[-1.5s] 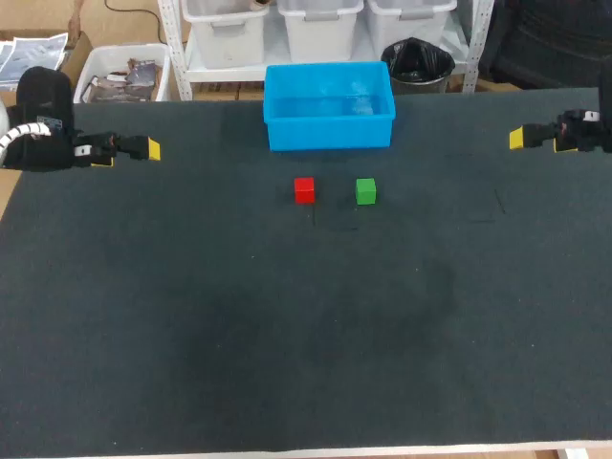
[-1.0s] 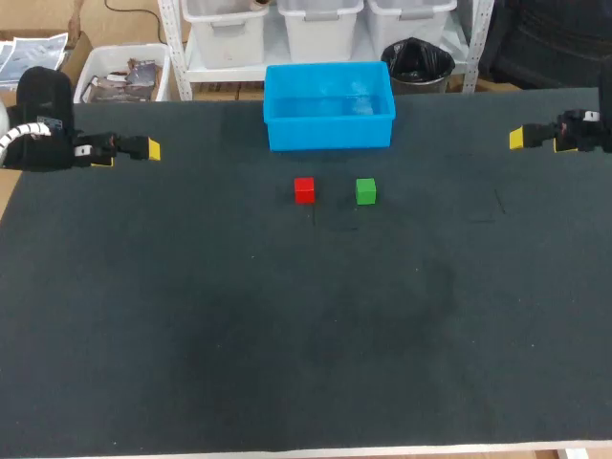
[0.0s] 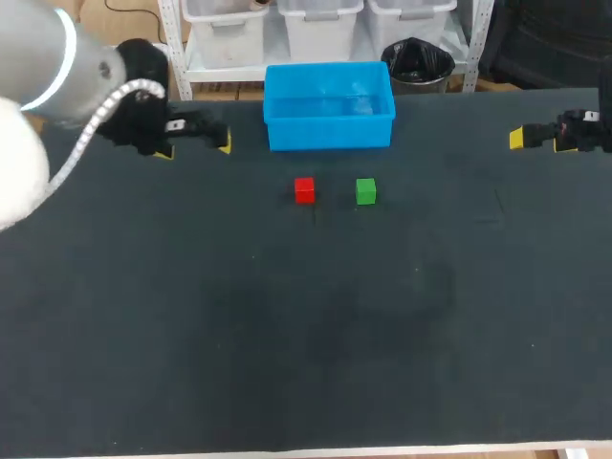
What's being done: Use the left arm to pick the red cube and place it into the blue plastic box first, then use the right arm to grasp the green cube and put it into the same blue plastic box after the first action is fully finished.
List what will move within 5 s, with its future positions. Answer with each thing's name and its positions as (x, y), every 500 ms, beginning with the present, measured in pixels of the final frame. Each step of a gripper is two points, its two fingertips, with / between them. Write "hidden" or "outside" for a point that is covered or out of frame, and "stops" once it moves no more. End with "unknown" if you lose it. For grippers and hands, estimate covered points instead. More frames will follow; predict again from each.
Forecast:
robot's left gripper: (169, 154)/(222, 149) (176, 148)/(236, 146) (190, 144)/(252, 143) (236, 125)/(297, 121) (252, 136)/(310, 135) (254, 134)/(313, 134) (255, 153)/(311, 151) (266, 168)/(321, 163) (271, 186)/(323, 183) (271, 192)/(321, 189) (281, 198)/(311, 196)

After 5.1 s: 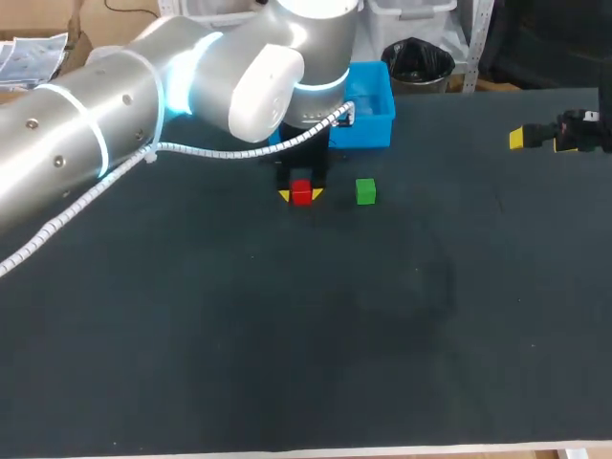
red cube: (301, 192) (296, 156) (291, 120) (293, 97) (296, 75) (298, 64) (299, 69) hidden hidden hidden hidden
robot's left gripper: (285, 198)/(308, 198) (285, 173)/(303, 172) (278, 126)/(297, 125) (279, 102)/(297, 97) (284, 78)/(301, 71) (289, 70)/(305, 63) (288, 80)/(304, 73) (266, 76)/(311, 57) (250, 56)/(300, 40) (231, 67)/(284, 51) (229, 76)/(281, 59)

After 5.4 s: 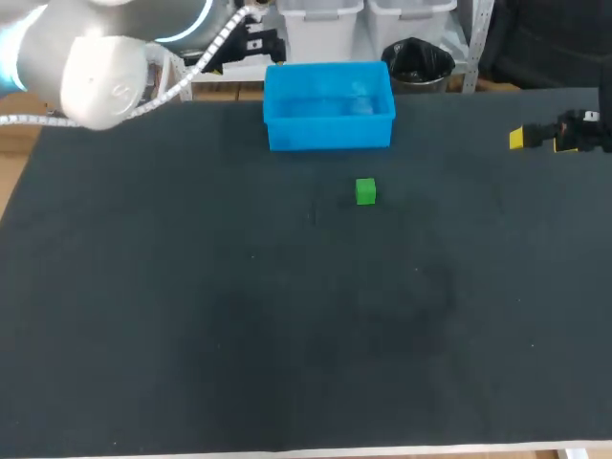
robot's left gripper: (220, 70)/(274, 63) (194, 64)/(244, 75) (175, 63)/(215, 86) (171, 78)/(195, 109) (191, 78)/(202, 118) (188, 79)/(195, 122) stops
robot's right gripper: (515, 144)/(558, 147) (515, 144)/(558, 147) (515, 144)/(558, 147) (515, 144)/(558, 147) (515, 144)/(558, 147) (515, 144)/(558, 147) (515, 144)/(558, 147) (470, 148)/(515, 145) (420, 142)/(468, 136) (394, 138)/(444, 132) (396, 142)/(446, 136)

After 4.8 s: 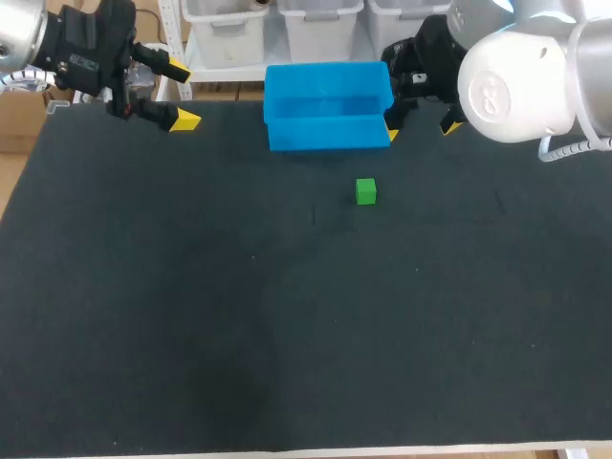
green cube: (365, 191) (365, 191) (365, 191) (365, 191) (365, 191) (365, 191) (365, 191) (365, 191) (365, 191) (366, 190) (371, 166)
robot's right gripper: (394, 138)/(444, 132) (394, 151)/(446, 141) (370, 152)/(423, 145) (355, 155)/(408, 147) (354, 153)/(407, 145) (354, 164)/(406, 156) (348, 177)/(398, 170) (344, 186)/(393, 181) (344, 200)/(394, 195) (356, 200)/(378, 197) (363, 181)/(380, 178)

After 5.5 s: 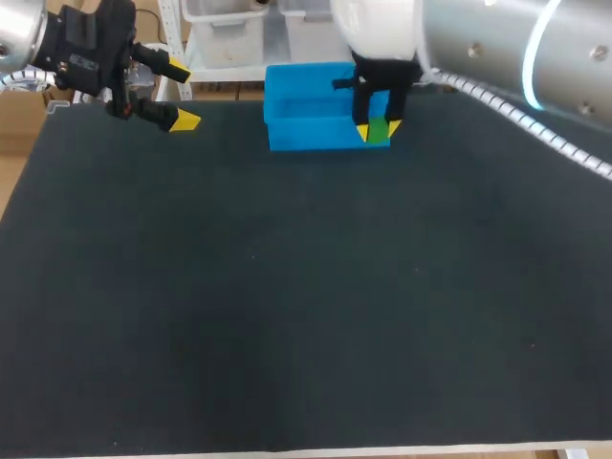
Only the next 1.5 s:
green cube: (378, 130) (383, 106) (396, 77) (386, 57)
robot's right gripper: (368, 140)/(386, 138) (373, 114)/(390, 112) (384, 82)/(399, 82) (374, 59)/(388, 58)

